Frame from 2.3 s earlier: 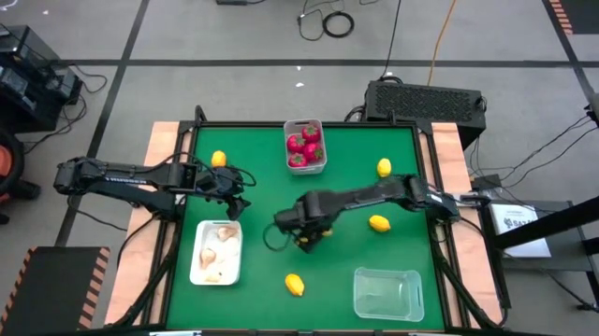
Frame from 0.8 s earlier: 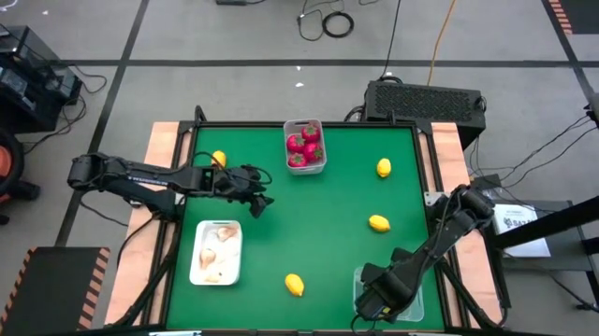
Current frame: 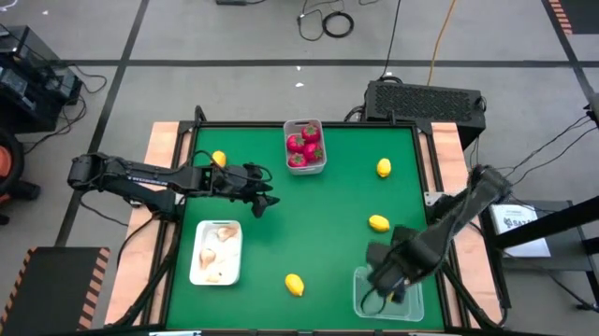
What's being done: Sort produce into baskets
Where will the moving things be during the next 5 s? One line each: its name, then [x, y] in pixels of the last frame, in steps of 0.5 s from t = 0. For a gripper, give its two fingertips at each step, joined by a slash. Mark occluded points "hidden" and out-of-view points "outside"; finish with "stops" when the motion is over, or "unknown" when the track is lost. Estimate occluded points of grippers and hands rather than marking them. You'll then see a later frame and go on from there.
yellow lemon: [379, 223] hidden [379, 223] [379, 223] [380, 224] hidden hidden hidden hidden [375, 285] [375, 285]
robot's left gripper: [273, 189]/[279, 200] [274, 194]/[279, 205] [274, 197]/[279, 208] [274, 197]/[279, 208] [274, 197]/[279, 208] [274, 197]/[279, 208] [272, 198]/[277, 209] [283, 207]/[281, 223] [271, 191]/[275, 207] [218, 164]/[231, 172] [208, 155]/[223, 158]
robot's right gripper: [390, 279]/[395, 259] [377, 233]/[386, 216] [378, 230]/[386, 214] [375, 231]/[382, 216] [375, 230]/[381, 218] [359, 233]/[364, 225] [366, 275]/[370, 266] [386, 303]/[393, 295] [384, 301]/[394, 290] [379, 298]/[390, 284] [376, 296]/[387, 282]

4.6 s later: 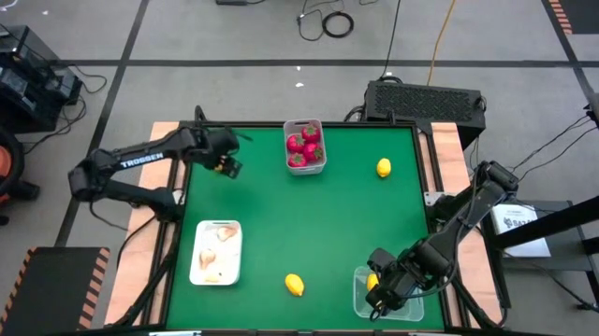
orange-yellow lemon: [218, 161] [218, 161] [218, 161] [220, 161] [233, 165] [265, 180] [318, 221] [357, 263] [377, 284] [384, 291] [391, 297]
robot's left gripper: [215, 160]/[229, 167] [209, 155]/[224, 157] [211, 159]/[226, 160] [216, 160]/[230, 161] [219, 161]/[229, 163] [267, 175]/[275, 177] [317, 216]/[318, 229] [370, 259]/[367, 275] [379, 287]/[374, 301] [379, 285]/[373, 301] [372, 259]/[366, 280]
robot's right gripper: [378, 298]/[390, 284] [376, 295]/[387, 282] [373, 293]/[384, 279] [373, 293]/[384, 279] [371, 291]/[382, 277] [363, 272]/[373, 258] [353, 229]/[364, 218] [358, 220]/[364, 210] [361, 221]/[367, 211] [362, 221]/[368, 210] [366, 212]/[374, 201]

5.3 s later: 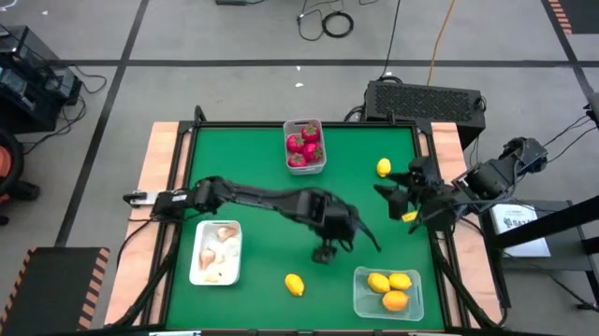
yellow lemon: [384, 167] [384, 167] [384, 167] [384, 167] [383, 167] [382, 168] [374, 178] [360, 208] [363, 273] [369, 302] [368, 300]
robot's left gripper: [343, 233]/[337, 253] [301, 212]/[295, 233] [267, 162]/[271, 187] [205, 142]/[217, 161] [217, 171]/[229, 187] [236, 188]/[245, 202] [237, 188]/[246, 203] [240, 184]/[249, 200] [251, 177]/[259, 195] [273, 187]/[276, 206] [276, 188]/[280, 206]
robot's right gripper: [373, 187]/[385, 177] [377, 169]/[395, 163] [373, 162]/[389, 155] [373, 168]/[389, 164] [376, 170]/[391, 168] [375, 169]/[390, 167] [371, 176]/[380, 174] [354, 207]/[363, 206] [355, 272]/[364, 271] [363, 307]/[374, 303] [370, 306]/[384, 299]

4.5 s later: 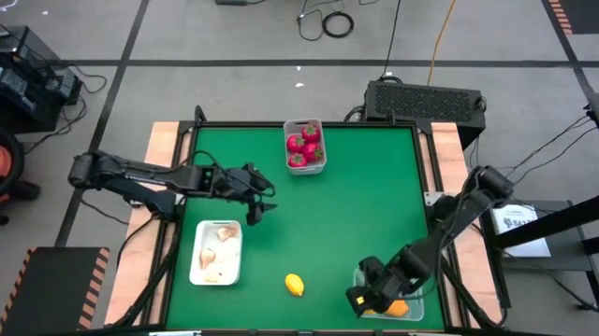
robot's left gripper: [273, 187]/[276, 206] [276, 188]/[280, 206] [277, 188]/[281, 206] [277, 197]/[279, 215] [274, 204]/[274, 223] [268, 206]/[268, 225] [268, 208]/[268, 226] [269, 207]/[269, 225] [270, 206]/[270, 224] [275, 202]/[276, 220] [276, 203]/[277, 221]
robot's right gripper: [363, 307]/[374, 303] [370, 306]/[384, 299] [369, 305]/[381, 295] [322, 300]/[332, 291] [299, 286]/[309, 272] [289, 288]/[299, 275] [296, 280]/[306, 267] [301, 278]/[307, 268] [357, 282]/[365, 272] [372, 295]/[380, 284] [367, 292]/[381, 276]

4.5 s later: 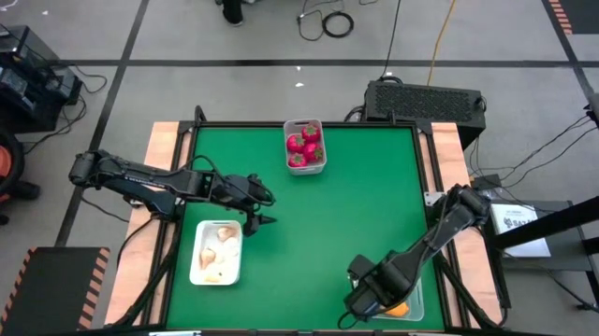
robot's left gripper: [275, 202]/[276, 220] [276, 203]/[277, 221] [276, 208]/[277, 225] [272, 184]/[273, 201] [244, 164]/[242, 181] [212, 140]/[216, 156] [212, 149]/[216, 160] [229, 162]/[232, 170] [233, 162]/[235, 170] stops
robot's right gripper: [372, 295]/[380, 284] [367, 292]/[381, 276] [357, 265]/[369, 249] [358, 231]/[364, 216] [365, 209]/[366, 204] [354, 203]/[354, 203] [357, 184]/[357, 184] [367, 177]/[367, 177] [378, 168]/[378, 168] stops

